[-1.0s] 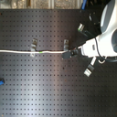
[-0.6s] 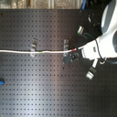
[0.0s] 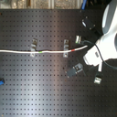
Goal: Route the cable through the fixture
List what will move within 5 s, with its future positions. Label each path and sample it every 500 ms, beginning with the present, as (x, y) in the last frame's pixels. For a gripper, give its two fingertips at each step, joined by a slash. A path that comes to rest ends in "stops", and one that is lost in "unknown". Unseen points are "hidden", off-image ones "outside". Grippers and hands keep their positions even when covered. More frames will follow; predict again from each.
white cable with red and green marks: (57, 52) (56, 52) (56, 52) (59, 51) (56, 51) (55, 52) (54, 53) (53, 53) (53, 53) (54, 52) (56, 52)
robot's right gripper: (95, 51)/(96, 50) (95, 51)/(96, 50) (97, 52)/(97, 51) (100, 49)/(101, 48) (96, 48)/(96, 47) (95, 46)/(95, 45) (88, 46)/(88, 45) (89, 45)/(89, 44) (87, 47)/(87, 46) (89, 47)/(89, 46) (93, 44)/(92, 43)

